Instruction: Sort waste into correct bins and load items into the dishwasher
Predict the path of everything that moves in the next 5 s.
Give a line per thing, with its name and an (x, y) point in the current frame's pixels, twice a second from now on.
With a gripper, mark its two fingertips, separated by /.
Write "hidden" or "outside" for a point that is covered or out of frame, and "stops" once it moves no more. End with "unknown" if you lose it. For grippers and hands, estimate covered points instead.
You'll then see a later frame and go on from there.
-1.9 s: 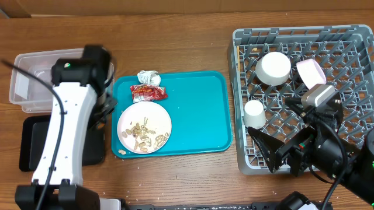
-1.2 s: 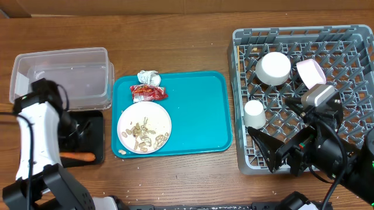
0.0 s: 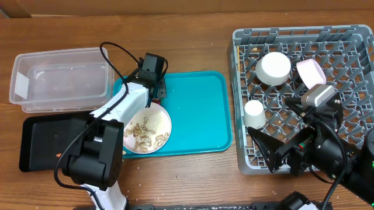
red snack wrapper: (148, 94) (147, 94) (104, 87) hidden (71, 90) stops
crumpled white napkin: hidden hidden (151, 80) (151, 80) (152, 81) (150, 88) (136, 61) hidden (46, 81) stops
robot's left gripper: (146, 90)/(157, 88) (149, 87)/(149, 87) (121, 71)/(121, 71) (88, 68)/(103, 61) (144, 67)/(164, 67) (151, 82)/(151, 82) (106, 43)/(106, 43) (62, 56)/(78, 50) (131, 86)/(143, 85) (169, 128)/(176, 128) (168, 126)/(168, 126)

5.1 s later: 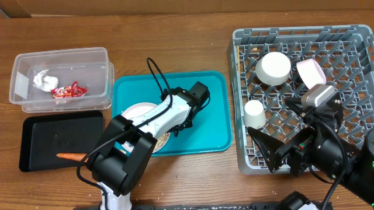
pale pink plate: (144, 129) (137, 125) (107, 122) (79, 122) (66, 121) (99, 101) (144, 77) (189, 53) (238, 59) (243, 68) (254, 67)
rice and peanut scraps: (144, 135) (140, 134) (110, 132) (80, 133) (72, 142) (69, 143) (68, 143) stops
robot's left gripper: (168, 126)/(168, 126) (163, 120)/(163, 120) (139, 115)/(139, 115) (103, 106)/(103, 106) (78, 109)/(78, 109) (66, 126)/(66, 126) (89, 111)/(89, 111) (180, 72)/(180, 72) (242, 57)/(242, 57) (236, 64)/(243, 60) (195, 83)/(217, 78)

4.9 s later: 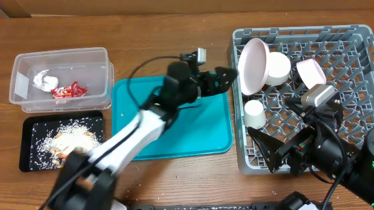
robot's left gripper: (214, 78)/(233, 73) (106, 122)/(145, 123) (81, 140)/(123, 140) (80, 139)/(122, 139) (80, 139)/(122, 139) (80, 139)/(122, 139) (80, 139)/(122, 139) (65, 129)/(109, 132) (102, 129)/(136, 137) (116, 127)/(146, 136) (116, 127)/(146, 136)
robot's right gripper: (250, 130)/(284, 102) (250, 130)/(284, 102) (252, 128)/(286, 101) (282, 125)/(324, 106) (242, 136)/(270, 120) (236, 137)/(262, 120) stops

